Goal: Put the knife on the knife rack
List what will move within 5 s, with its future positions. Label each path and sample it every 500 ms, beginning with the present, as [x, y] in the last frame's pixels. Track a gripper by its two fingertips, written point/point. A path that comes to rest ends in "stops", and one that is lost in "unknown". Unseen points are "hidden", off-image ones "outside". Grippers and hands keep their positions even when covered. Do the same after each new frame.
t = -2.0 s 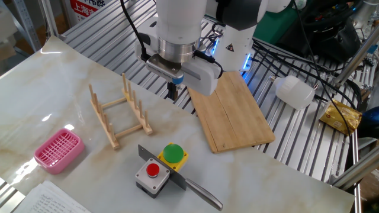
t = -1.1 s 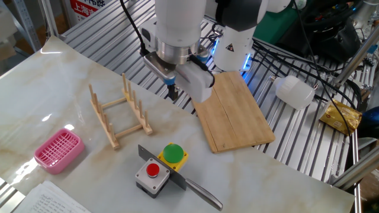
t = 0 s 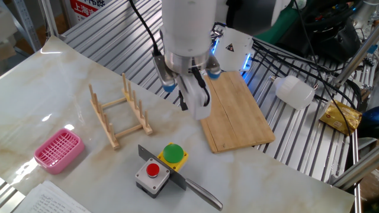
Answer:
gripper: [184, 108]/[184, 108] [185, 114]/[185, 114] [184, 121]/[184, 121] [186, 121]/[186, 121] [189, 121]/[189, 121] [189, 121]/[189, 121] [190, 123]/[190, 123] [192, 128]/[192, 128] [193, 141]/[193, 141] [194, 145]/[194, 145] [190, 159]/[190, 159]

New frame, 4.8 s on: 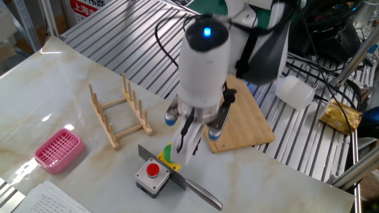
gripper: [192, 153]/[192, 153] [189, 161]/[189, 161] [188, 167]/[188, 167] [186, 172]/[186, 172] [184, 174]/[184, 174] [183, 175]/[183, 175] [183, 177]/[183, 177] [183, 177]/[183, 177] [183, 177]/[183, 177] [183, 177]/[183, 177] [189, 165]/[176, 190]

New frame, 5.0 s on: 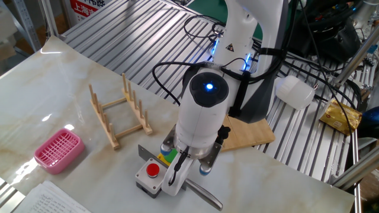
gripper: [189, 165]/[176, 190] [188, 168]/[175, 192] [187, 169]/[174, 193] [187, 169]/[174, 193] [186, 171]/[173, 194] [186, 170]/[174, 194] [186, 170]/[173, 194] [186, 170]/[173, 194] [186, 170]/[173, 194] [182, 180]/[182, 180] [186, 178]/[186, 178]

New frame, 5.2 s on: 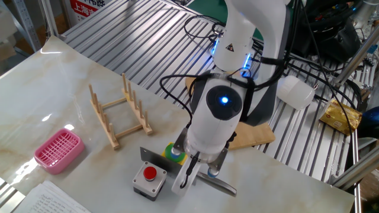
steel kitchen knife: [184, 172] [185, 170] [187, 160] [185, 152] [184, 146] [178, 134] [169, 125] [161, 121] [157, 120] stops
gripper: [187, 176]/[187, 176] [189, 172]/[189, 172] [192, 160]/[191, 161] [192, 156]/[192, 156] [191, 148]/[191, 148] [187, 135]/[187, 135] [179, 126]/[179, 126] [170, 120]/[170, 120] stops

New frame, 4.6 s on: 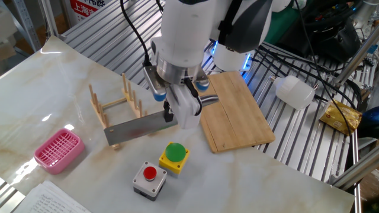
steel kitchen knife: [157, 121] [156, 120] [155, 119] [153, 114] [147, 107] [140, 101] [134, 98] [131, 98] [129, 99] [130, 101] [131, 104]
gripper: [167, 119]/[168, 119] [168, 119]/[168, 119] [167, 119]/[167, 119] [166, 112]/[166, 112] [157, 105]/[157, 105] [150, 97]/[150, 97] [144, 96]/[144, 96] [143, 96]/[143, 96] [141, 97]/[141, 97] [141, 99]/[141, 99] [142, 102]/[142, 102]

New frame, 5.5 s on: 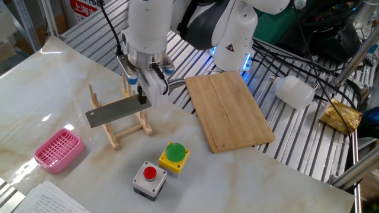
steel kitchen knife: [131, 104] [132, 104] [132, 102] [131, 101] [130, 103] [129, 108] [127, 111] [129, 114] [131, 115] stops
gripper: [142, 102]/[142, 102] [143, 102]/[143, 102] [143, 99]/[143, 100] [142, 99]/[142, 99] [140, 101]/[140, 101] [140, 106]/[140, 106] [137, 109]/[138, 109] [139, 113]/[139, 113] stops

